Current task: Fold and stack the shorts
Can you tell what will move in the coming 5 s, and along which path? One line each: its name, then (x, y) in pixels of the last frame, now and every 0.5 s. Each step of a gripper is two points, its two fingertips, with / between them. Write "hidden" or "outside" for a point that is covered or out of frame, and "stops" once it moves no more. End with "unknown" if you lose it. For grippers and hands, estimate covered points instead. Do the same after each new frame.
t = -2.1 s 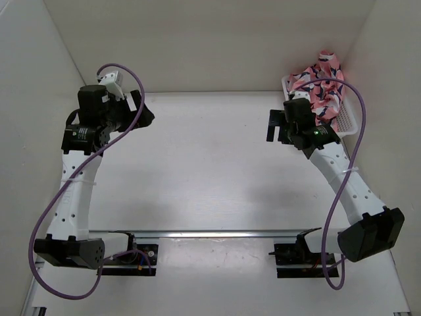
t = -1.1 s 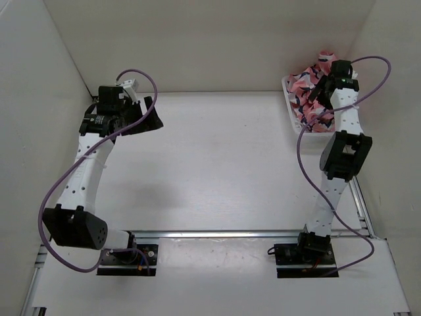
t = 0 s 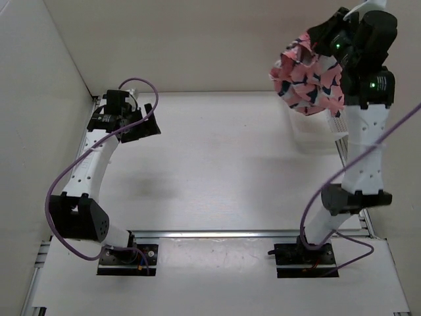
pink shark-print shorts: (309, 78) (254, 150) (234, 190) (233, 191) (193, 156) (150, 121) (203, 121) (197, 140) (167, 158) (153, 160) (149, 157)
robot's left gripper: (139, 138)/(159, 132) (116, 139)/(135, 127) (159, 165)/(175, 159) (179, 162)/(180, 162) (148, 78)/(148, 78) (174, 81)/(174, 81) (203, 57)/(203, 57) (170, 131)/(171, 131) (135, 135)/(135, 135) (135, 124)/(135, 124) (132, 123)/(132, 123)
robot's right gripper: (311, 30)/(311, 30) (225, 126)/(245, 126) (220, 155)/(233, 152) (229, 155)/(249, 153) (258, 136)/(278, 139) (257, 142)/(277, 146) (272, 139)/(293, 145) (253, 169)/(268, 177) (211, 171)/(229, 175) (182, 205)/(196, 193) (175, 194)/(175, 194)

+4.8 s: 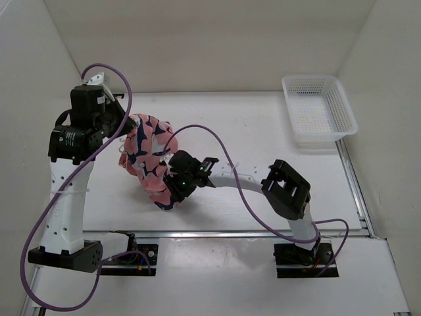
pink shark-print shorts: (149, 157) (159, 140) (179, 108) (196, 80) (195, 124) (195, 147) (195, 147) (193, 141) (188, 137) stops
robot's left gripper: (133, 122)/(133, 122) (131, 123)/(131, 123) (144, 100)/(144, 100) (138, 50)/(138, 50) (142, 169)/(159, 162) (149, 169)/(152, 167) (141, 172)/(151, 161) (136, 152)/(140, 148) (111, 130)/(127, 118) (134, 184)/(140, 177) (137, 185)/(145, 175)
robot's right gripper: (174, 199)/(179, 194) (183, 187)/(183, 187) (233, 131)/(233, 131) (277, 63)/(277, 63) (262, 162)/(280, 161) (257, 150)/(257, 150) (265, 161)/(282, 171) (274, 159)/(287, 170) (265, 161)/(278, 171) (258, 163)/(271, 172) (258, 161)/(271, 170)

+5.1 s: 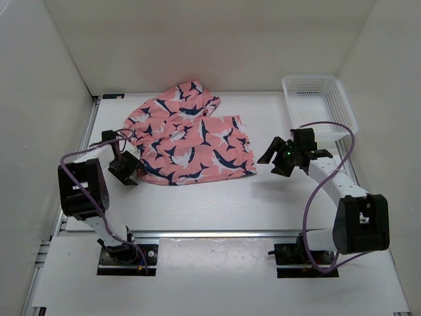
pink shark-print shorts: (187, 137) (188, 136) (188, 136) (185, 121) (187, 100) (224, 147) (211, 153) (198, 152) (191, 156) (184, 171) (182, 188)
robot's left gripper: (137, 183)/(146, 173) (144, 173)/(144, 173) (144, 172)/(144, 172) (132, 123)/(132, 123) (97, 85)/(97, 85) (118, 105)/(118, 105) (143, 108)/(143, 108) (151, 106)/(151, 106) (144, 106)/(144, 106) (135, 119)/(135, 119) (118, 165)/(134, 149)
robot's right gripper: (258, 161)/(271, 170) (253, 167)/(265, 179) (244, 165)/(250, 173) (251, 125)/(251, 125) (310, 63)/(310, 63) (353, 66)/(353, 66) (280, 73)/(280, 73) (249, 99)/(249, 99) (241, 116)/(241, 116) (229, 167)/(229, 167) (219, 216)/(234, 207)

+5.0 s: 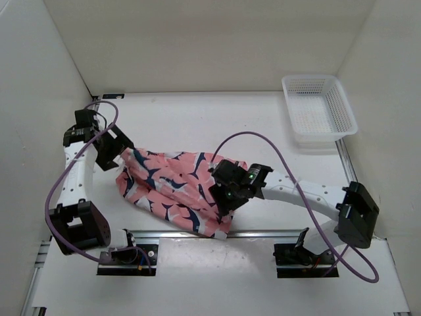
pink shark-print shorts: (182, 188) (182, 188) (185, 185) (194, 170) (200, 159) (203, 154) (203, 154) (203, 154) (203, 154) (202, 153) (196, 150)
robot's left gripper: (119, 164)/(134, 148) (121, 173)/(136, 158) (138, 166)/(138, 166) (148, 150)/(148, 150) (145, 136)/(151, 130) (137, 145)/(143, 141) (145, 146)/(145, 146) (143, 138)/(143, 138) (142, 135)/(142, 135) (142, 131)/(142, 131) (139, 107)/(139, 107)
robot's right gripper: (220, 214)/(232, 207) (228, 190)/(246, 189) (232, 191)/(235, 191) (243, 161)/(243, 161) (246, 139)/(258, 141) (247, 153)/(260, 155) (233, 167)/(251, 166) (229, 177)/(248, 174) (237, 181)/(248, 177) (244, 173)/(244, 173) (244, 135)/(244, 135)

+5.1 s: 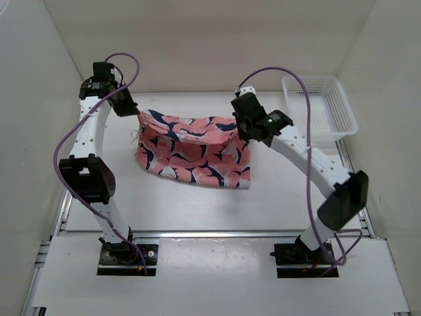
pink shark-print shorts: (195, 149) (199, 164) (199, 165) (199, 165) (199, 165) (199, 165) (200, 165) (201, 164) (189, 159) (194, 158) (211, 160)
robot's left gripper: (138, 112)/(138, 112) (135, 157)/(135, 157) (123, 167)/(138, 155) (140, 132)/(140, 132) (146, 150)/(147, 149) (127, 139)/(141, 132) (135, 165)/(148, 154) (145, 154)/(145, 153) (120, 132)/(121, 132) (158, 130)/(159, 130) (177, 131)/(178, 131)
robot's right gripper: (245, 133)/(245, 133) (241, 198)/(241, 198) (231, 203)/(249, 194) (244, 155)/(244, 155) (245, 163)/(245, 163) (247, 149)/(249, 150) (250, 149)/(253, 149) (252, 150)/(255, 151) (253, 151)/(256, 151) (253, 152)/(256, 152) (236, 158)/(247, 160)

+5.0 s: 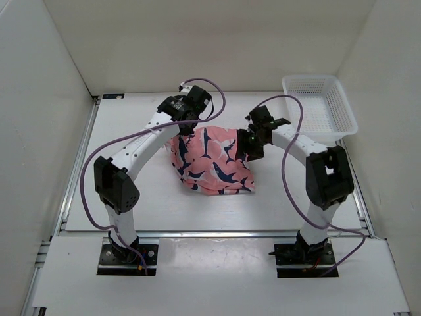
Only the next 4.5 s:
robot's left gripper: (177, 131)/(178, 131) (171, 130)/(172, 130) (192, 130)/(193, 130) (226, 143)/(227, 143) (228, 141)/(247, 141) (205, 125)/(206, 125) (199, 164)/(199, 164) (200, 170)/(200, 170) (175, 117)/(191, 114) (121, 119)/(145, 110)
robot's right gripper: (236, 159)/(247, 160) (241, 164)/(246, 165) (242, 164)/(242, 164) (242, 163)/(242, 163) (242, 163)/(242, 163) (244, 164)/(250, 166) (240, 153)/(244, 154) (231, 169)/(231, 169) (253, 122)/(277, 126) (296, 129)/(323, 138)

